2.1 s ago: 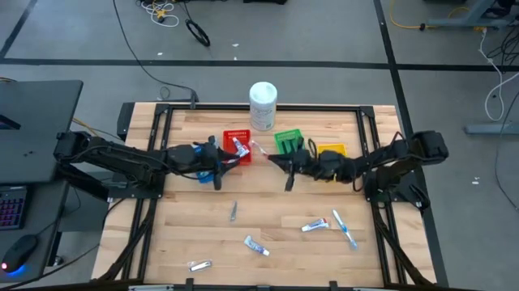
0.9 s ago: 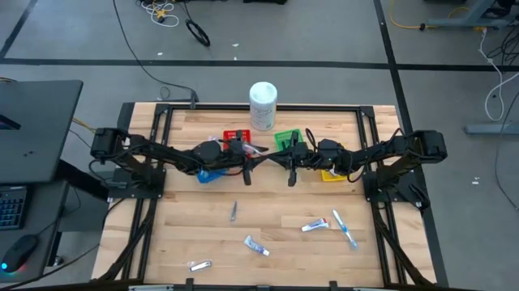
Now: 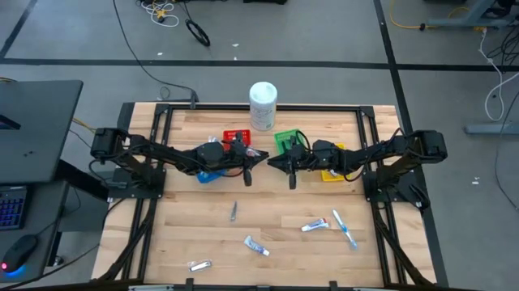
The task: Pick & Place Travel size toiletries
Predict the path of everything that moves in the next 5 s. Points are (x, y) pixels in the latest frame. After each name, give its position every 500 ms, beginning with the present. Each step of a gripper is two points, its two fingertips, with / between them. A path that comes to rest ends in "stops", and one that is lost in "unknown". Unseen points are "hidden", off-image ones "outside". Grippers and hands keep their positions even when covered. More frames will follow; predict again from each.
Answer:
pink wrapped toothbrush: (256, 154) (240, 155) (224, 156) (211, 157) stops
robot's left gripper: (268, 153)/(268, 154) (259, 145)/(260, 146) (219, 144)/(219, 145) (213, 155)/(214, 156) (209, 153)/(214, 156) (223, 150)/(226, 155) (241, 192)/(242, 198) (249, 224)/(248, 230) (249, 228)/(249, 234) (250, 234)/(250, 240) (250, 239)/(249, 242)
robot's right gripper: (268, 164)/(268, 161) (273, 168)/(274, 164) (273, 168)/(274, 164) (273, 168)/(274, 164) (273, 171)/(273, 166) (273, 174)/(273, 165) (270, 171)/(270, 162) (271, 172)/(271, 163) (272, 174)/(272, 165) stops

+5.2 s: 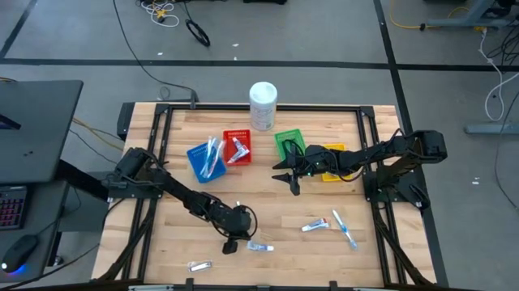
small toothpaste tube: (259, 247) (259, 243) (260, 239) (264, 233) stops
robot's left gripper: (250, 240)/(250, 240) (251, 237)/(251, 237) (252, 232)/(252, 232) (254, 227)/(254, 227) (254, 226)/(254, 226) (256, 225)/(256, 225) (256, 225)/(256, 225) (255, 225)/(255, 228) stops
robot's right gripper: (272, 177)/(273, 169) (272, 178)/(273, 169) (277, 206)/(275, 197) (279, 234)/(278, 224) (277, 237)/(277, 228) (276, 238)/(276, 228) (276, 235)/(276, 231) stops

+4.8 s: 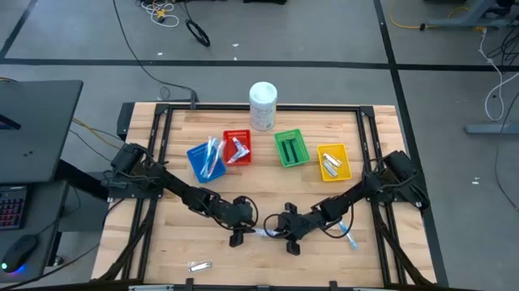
small toothpaste tube: (265, 232) (265, 230) (265, 225) (254, 192) (238, 148) (238, 148) hidden hidden hidden hidden hidden
robot's left gripper: (255, 225)/(255, 231) (254, 227)/(254, 230) (254, 228)/(254, 228) (245, 196)/(245, 196) (231, 150)/(231, 150) (230, 150)/(231, 152) (236, 145)/(239, 150) (248, 144)/(250, 150) (248, 145)/(250, 151) (250, 153)/(251, 158) (252, 161)/(252, 166)
robot's right gripper: (274, 236)/(274, 232) (272, 234)/(273, 230) (271, 232)/(272, 225) (284, 205)/(285, 197) (278, 187)/(280, 180) (275, 176)/(277, 169) (274, 185)/(276, 177) (294, 189)/(296, 180) (319, 220)/(319, 211) (320, 229)/(320, 219) (328, 231)/(328, 221)

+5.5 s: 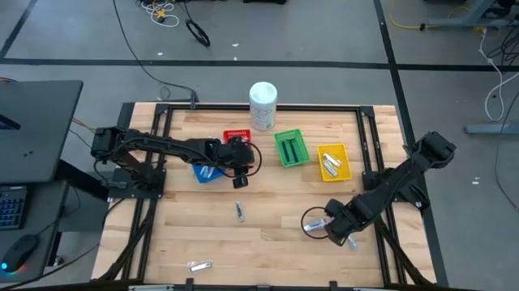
silver nail clipper: (239, 211) (239, 211) (239, 211) (239, 211) (239, 211) (241, 209) (254, 199) (270, 189) (271, 187) (271, 185) (274, 183)
robot's left gripper: (252, 161)/(252, 166) (250, 163)/(251, 169) (240, 192)/(237, 197) (242, 205)/(236, 212) (246, 207)/(237, 215) (240, 208)/(235, 213) (253, 196)/(252, 197) (265, 182)/(265, 185) (267, 179)/(267, 181) stops
robot's right gripper: (340, 229)/(345, 221) (339, 230)/(345, 223) (332, 225)/(337, 217) (332, 226)/(337, 217) (315, 225)/(318, 215) (291, 202)/(296, 193) (279, 201)/(282, 190) (273, 192)/(276, 182) (270, 187)/(273, 179) stops

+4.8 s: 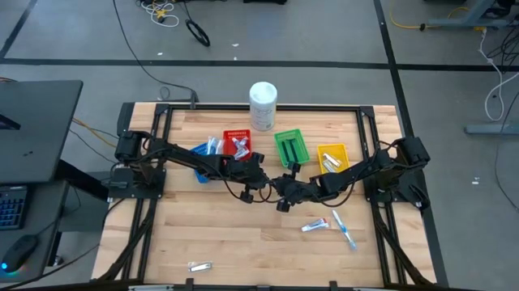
silver nail clipper: (272, 184) (276, 183) hidden hidden (329, 165) hidden hidden (331, 167) hidden hidden (331, 167)
robot's left gripper: (268, 179)/(267, 182) (268, 176)/(267, 182) (268, 170)/(267, 178) (268, 170)/(268, 177) (268, 170)/(268, 177) (268, 170)/(268, 177) (272, 183)/(271, 189) (252, 198)/(252, 203) (230, 227)/(231, 233) (222, 234)/(224, 241) (222, 234)/(224, 240)
robot's right gripper: (271, 184)/(272, 180) (275, 184)/(276, 181) (308, 171)/(311, 168) (335, 167)/(338, 165) (334, 171)/(339, 168) (324, 167)/(328, 164) (302, 175)/(305, 170) (291, 175)/(294, 170) (264, 186)/(265, 175) (275, 208)/(272, 197) (324, 217)/(320, 207)

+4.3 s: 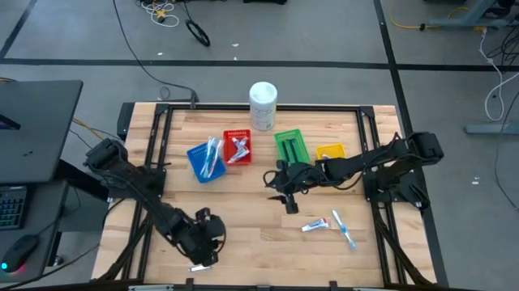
blue wrapped toothbrush: (345, 229) (345, 229) (345, 229) (344, 229) (343, 230) (327, 220) (288, 203) (259, 190) (255, 187) (248, 186) (241, 186)
robot's left gripper: (222, 235)/(223, 242) (223, 233)/(224, 240) (226, 227)/(227, 234) (230, 222)/(230, 229) (232, 219)/(232, 226) (237, 218)/(237, 225) (251, 200)/(254, 207) (259, 187)/(262, 193) (262, 187)/(265, 194) (263, 186)/(264, 188) (261, 184)/(262, 186)
robot's right gripper: (267, 197)/(265, 185) (310, 211)/(306, 201) (330, 223)/(328, 212) (335, 223)/(340, 214) (334, 219)/(336, 216) (315, 211)/(316, 210) (266, 198)/(266, 197) (253, 192)/(253, 191) (251, 184)/(251, 183) (251, 188)/(251, 187) (255, 187)/(255, 179)

